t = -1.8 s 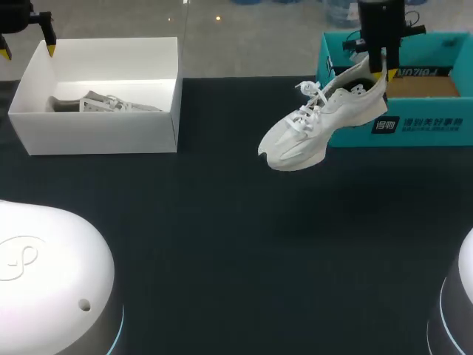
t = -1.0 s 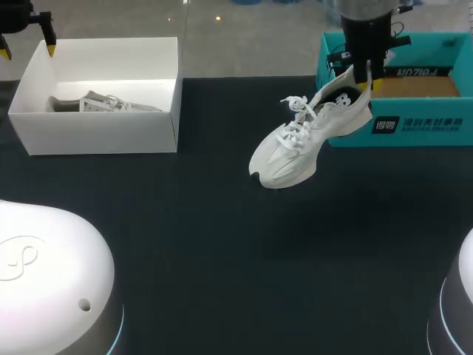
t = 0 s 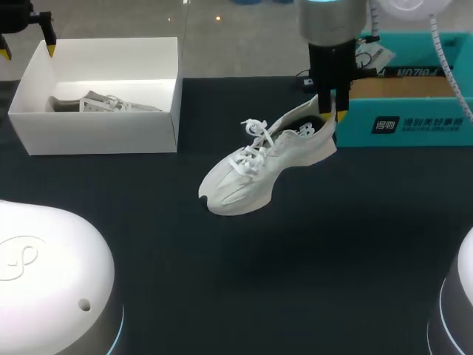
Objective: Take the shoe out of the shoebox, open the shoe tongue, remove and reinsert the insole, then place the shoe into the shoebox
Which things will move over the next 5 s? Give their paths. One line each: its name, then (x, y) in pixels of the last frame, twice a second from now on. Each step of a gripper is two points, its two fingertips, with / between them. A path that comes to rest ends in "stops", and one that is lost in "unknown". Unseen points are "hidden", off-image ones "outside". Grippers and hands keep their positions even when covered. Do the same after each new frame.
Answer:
white sneaker: (267, 163) (251, 178) (244, 208) (241, 221) (239, 234) (236, 245) stops
robot's right gripper: (333, 121)/(336, 120) (317, 136)/(321, 136) (309, 165)/(312, 165) (298, 198)/(301, 198) (296, 217)/(299, 216) (273, 205)/(302, 204) (270, 176)/(312, 173) (272, 172)/(314, 171) (270, 175)/(305, 161) (283, 190)/(304, 163) (298, 198)/(299, 164)

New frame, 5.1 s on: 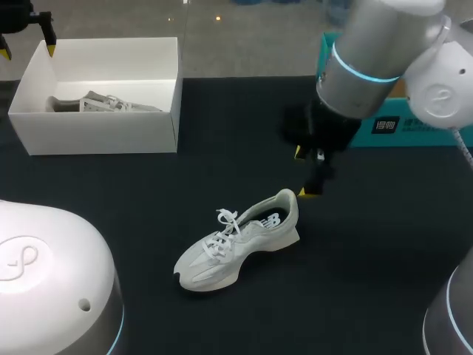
robot's right gripper: (303, 196)/(300, 161) (336, 207)/(330, 170) (355, 219)/(344, 182) (362, 215)/(351, 178) (390, 221)/(380, 184) (386, 229)/(377, 193) (385, 227)/(374, 191) (385, 227)/(374, 191) (374, 229)/(360, 192) (337, 224)/(320, 192) (316, 220)/(300, 192)

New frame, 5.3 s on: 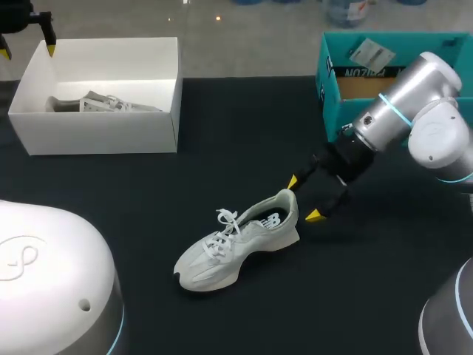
white sneaker: (236, 245) (236, 245) (236, 245) (234, 244) (234, 239) (250, 235) (266, 231) (266, 234) (266, 239) stops
robot's right gripper: (308, 220)/(292, 193) (299, 228)/(282, 202) (290, 237)/(274, 211) (282, 236)/(267, 210) (281, 236)/(269, 210) (300, 229)/(294, 202) (314, 237)/(313, 209) (315, 245)/(317, 217) (315, 253)/(318, 224) (313, 256)/(316, 228) (313, 257)/(316, 228)

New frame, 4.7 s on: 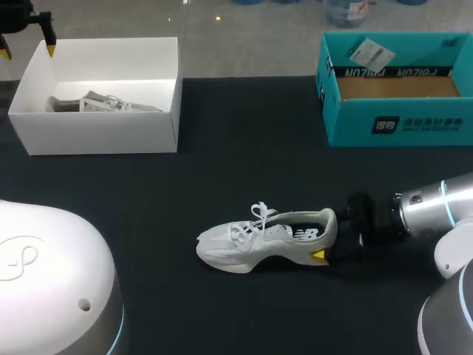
robot's left gripper: (49, 55)/(11, 58) (49, 55)/(11, 58) (49, 55)/(11, 58) (49, 55)/(11, 58) (49, 55)/(11, 58) (49, 55)/(11, 58) (49, 55)/(11, 58) (49, 55)/(11, 58) (51, 59)/(12, 67) (58, 65)/(27, 84) (59, 68)/(35, 92)
robot's right gripper: (313, 256)/(316, 228) (312, 257)/(313, 228) (308, 252)/(307, 224) (308, 252)/(307, 224) (308, 252)/(307, 224) (305, 256)/(307, 228) stops

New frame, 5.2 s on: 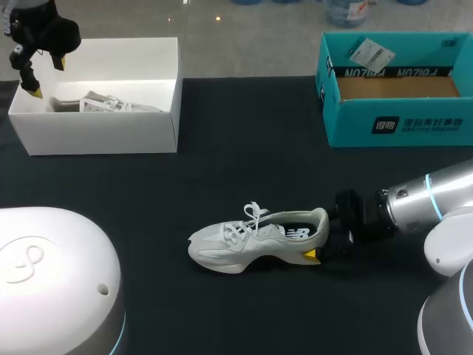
robot's left gripper: (59, 71)/(39, 96) (64, 81)/(64, 107) (59, 87)/(79, 107) (60, 87)/(88, 102) (73, 104)/(112, 106) (102, 127)/(142, 126) (139, 162)/(180, 162) (173, 185)/(212, 187) (176, 183)/(216, 186) (198, 187)/(237, 189) (233, 214)/(272, 218)

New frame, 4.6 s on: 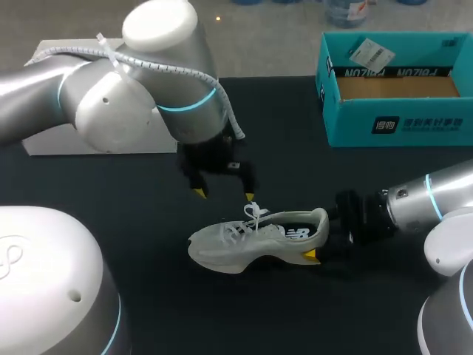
robot's left gripper: (205, 192)/(245, 195) (237, 216)/(276, 220) (249, 220)/(288, 226) (249, 223)/(287, 231) (236, 218)/(274, 225) (231, 216)/(269, 221) (252, 216)/(264, 218) (252, 219)/(272, 221) (252, 216)/(279, 220) (249, 216)/(288, 223) (249, 223)/(287, 231)

